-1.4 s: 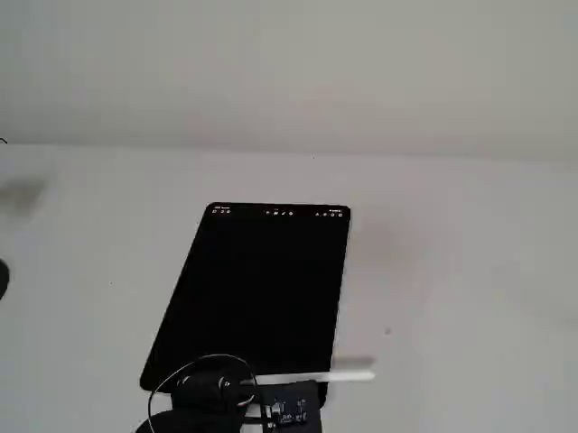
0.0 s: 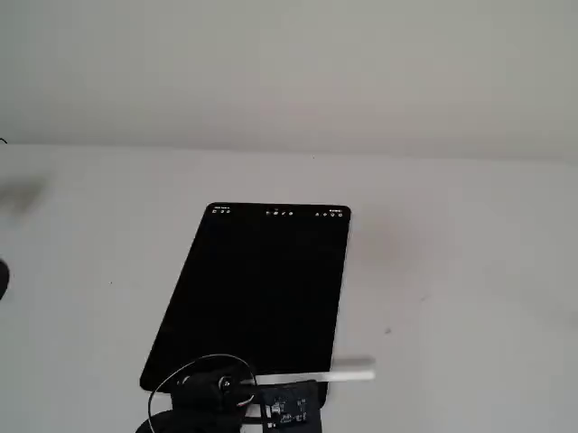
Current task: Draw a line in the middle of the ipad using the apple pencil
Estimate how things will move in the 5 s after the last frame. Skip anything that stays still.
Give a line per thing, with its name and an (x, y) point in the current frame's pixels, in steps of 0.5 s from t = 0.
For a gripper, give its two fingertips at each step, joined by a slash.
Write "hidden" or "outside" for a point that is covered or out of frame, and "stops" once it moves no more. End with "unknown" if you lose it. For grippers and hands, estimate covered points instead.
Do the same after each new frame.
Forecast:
white Apple Pencil: (305, 379) (278, 328) (251, 276) (218, 229) (236, 184) (257, 176) (266, 177) (273, 179) (274, 179) (270, 189) (266, 205)
black robot gripper: (250, 373)/(250, 389) (240, 339)/(235, 347) (231, 305)/(220, 305) (216, 270)/(201, 266) (241, 221)/(228, 220) (265, 211)/(251, 210) (273, 213)/(260, 212) (280, 214)/(266, 213) (281, 214)/(267, 213) (279, 224)/(266, 225) (276, 240)/(263, 240)

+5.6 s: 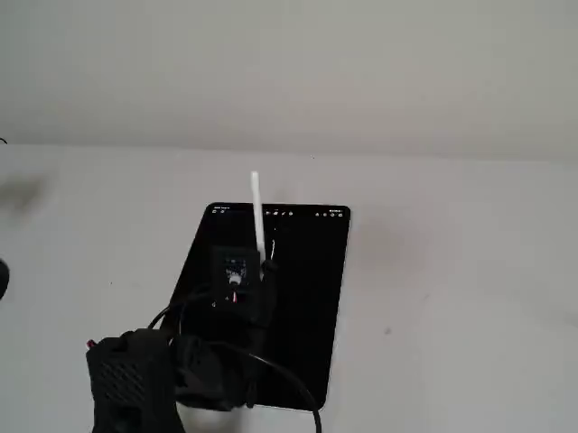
white Apple Pencil: (259, 229) (256, 242) (257, 242) (257, 242) (257, 241) (260, 237) (274, 226) (293, 223) (305, 249) (313, 293) (311, 336)
black robot gripper: (269, 264)/(256, 266) (266, 277)/(253, 279) (266, 277)/(253, 279) (266, 277)/(253, 279) (266, 277)/(253, 279) (266, 275)/(252, 276) (269, 264)/(255, 259) (264, 253)/(260, 254) (251, 261)/(258, 277) (247, 292)/(251, 310) (247, 324)/(247, 342)

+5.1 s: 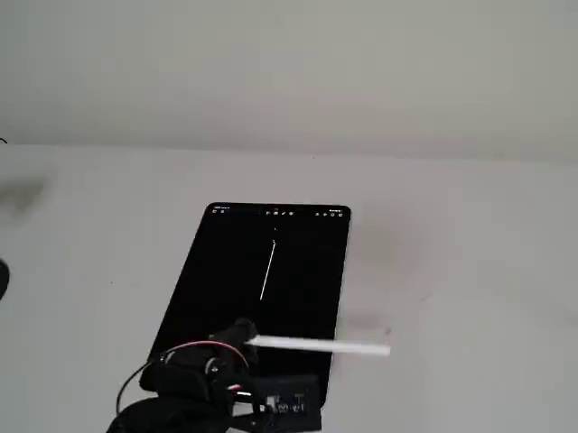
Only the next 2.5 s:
white Apple Pencil: (310, 345) (307, 373) (307, 382) stops
black robot gripper: (247, 330)/(246, 348) (249, 363)/(249, 380) (251, 373)/(251, 390) stops

